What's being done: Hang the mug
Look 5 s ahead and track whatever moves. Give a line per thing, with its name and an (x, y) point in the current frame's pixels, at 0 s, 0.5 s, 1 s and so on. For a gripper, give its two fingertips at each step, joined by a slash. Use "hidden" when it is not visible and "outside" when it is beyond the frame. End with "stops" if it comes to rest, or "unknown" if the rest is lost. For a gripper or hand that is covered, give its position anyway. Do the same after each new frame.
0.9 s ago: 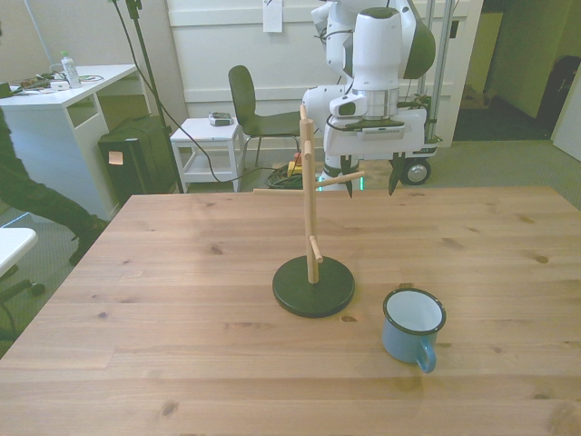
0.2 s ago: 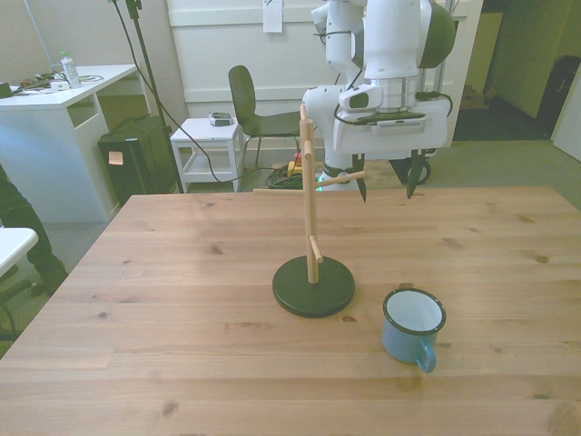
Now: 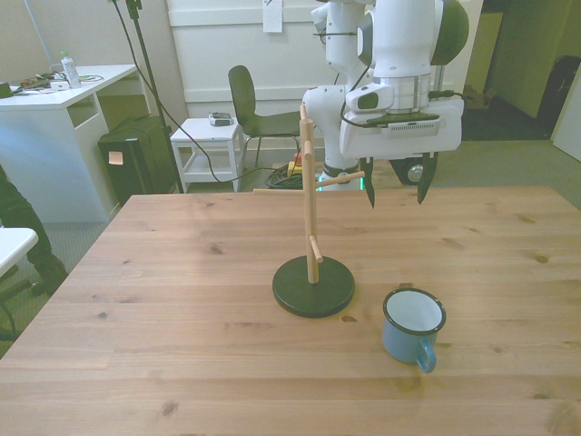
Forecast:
gripper: (373, 202)/(415, 199) (393, 217)/(439, 214) (398, 225)/(447, 224) (388, 240)/(442, 241) (384, 264)/(439, 265) (391, 290)/(444, 290) (406, 302)/(458, 301) (410, 314)/(460, 313) (414, 316)/(456, 315) (428, 315)/(446, 314) (430, 311)/(431, 311)

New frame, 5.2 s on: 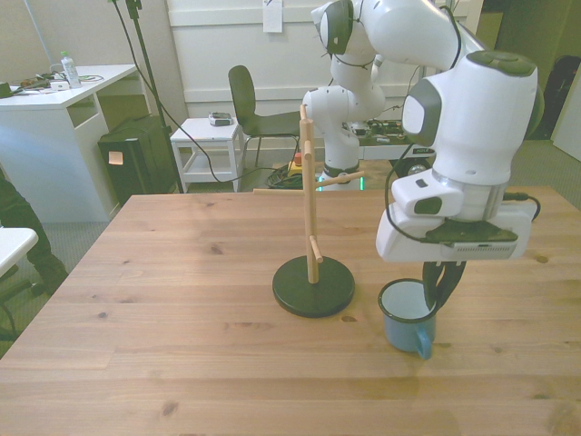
blue enamel mug: (409, 317) (437, 258) (430, 214) (415, 191) (407, 187) (398, 183) (383, 180) (365, 176) (351, 166) (338, 164) (336, 168)
gripper: (431, 302)/(432, 302) (459, 240)/(460, 240) (455, 187)/(456, 187) (429, 173)/(430, 173) (428, 168)/(429, 168) (421, 165)/(422, 165) (399, 162)/(399, 162) (385, 159)/(386, 159) (373, 148)/(374, 148) (352, 145)/(353, 145) (351, 146)/(352, 146)

